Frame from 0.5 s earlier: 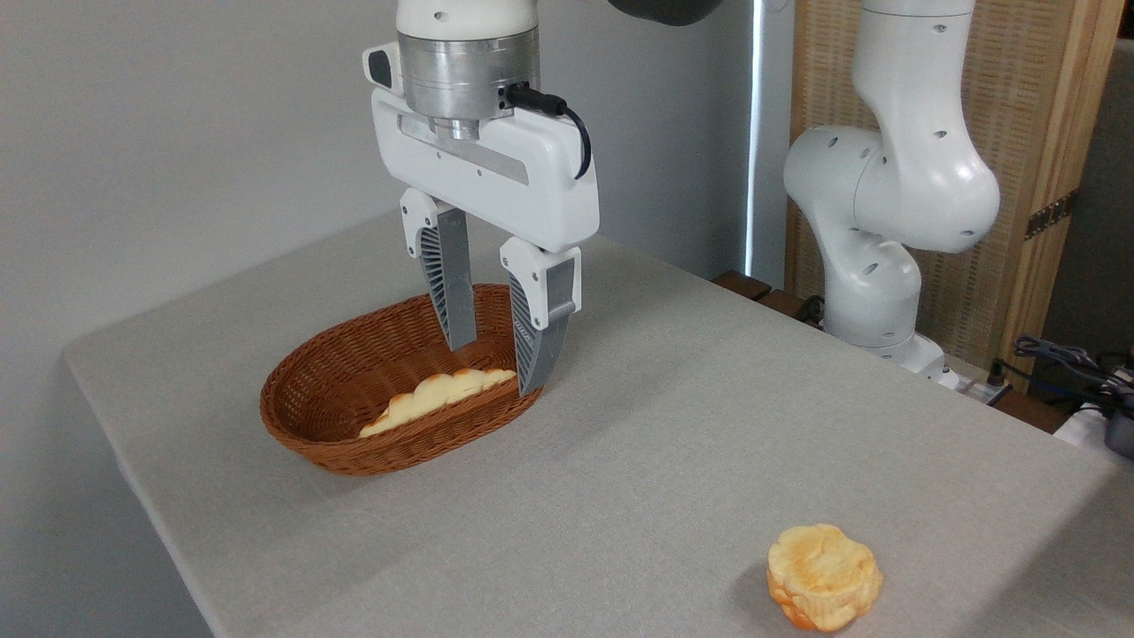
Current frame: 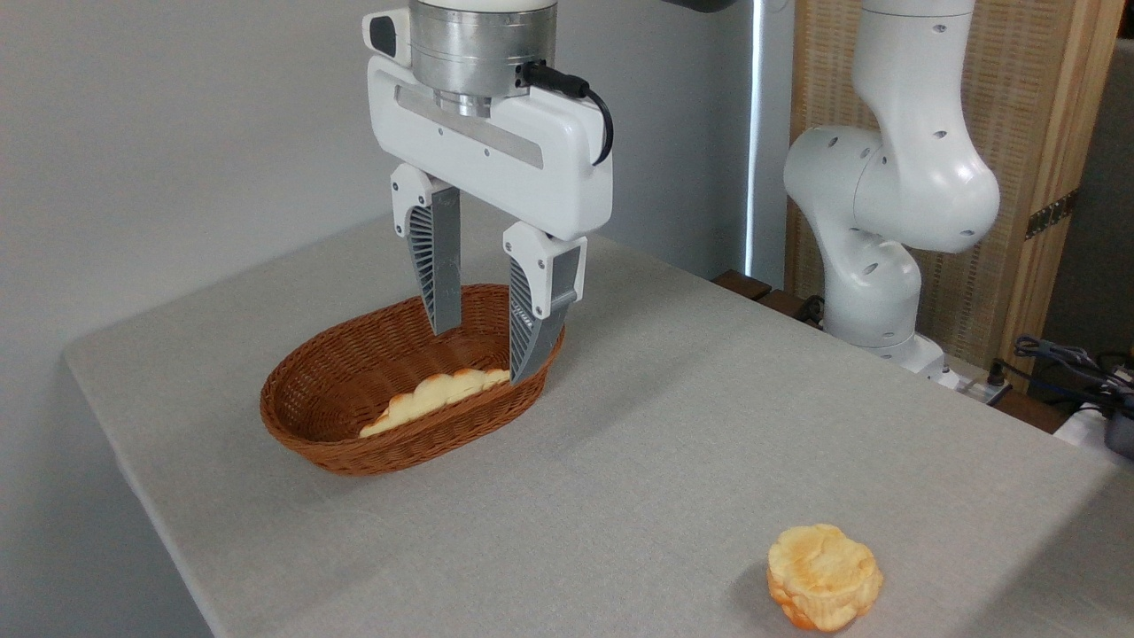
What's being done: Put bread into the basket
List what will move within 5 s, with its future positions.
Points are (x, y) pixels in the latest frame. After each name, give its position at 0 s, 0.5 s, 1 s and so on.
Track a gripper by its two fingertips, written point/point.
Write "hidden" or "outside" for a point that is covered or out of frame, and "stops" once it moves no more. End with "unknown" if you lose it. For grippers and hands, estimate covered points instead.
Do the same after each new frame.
round golden bread bun: (824, 578) (824, 578) (824, 578) (824, 578) (824, 578) (827, 581) (850, 594) (849, 593) (774, 551) (591, 435) (460, 330)
white robot gripper with grey fingers: (441, 333)/(517, 381) (513, 365)/(592, 418) (584, 397)/(666, 455) (656, 429)/(741, 493) (746, 509)/(833, 574) (751, 535)/(836, 601) (785, 565)/(872, 633) (801, 573)/(866, 627) (747, 542)/(781, 575) (570, 427)/(594, 457) (445, 325)/(464, 350)

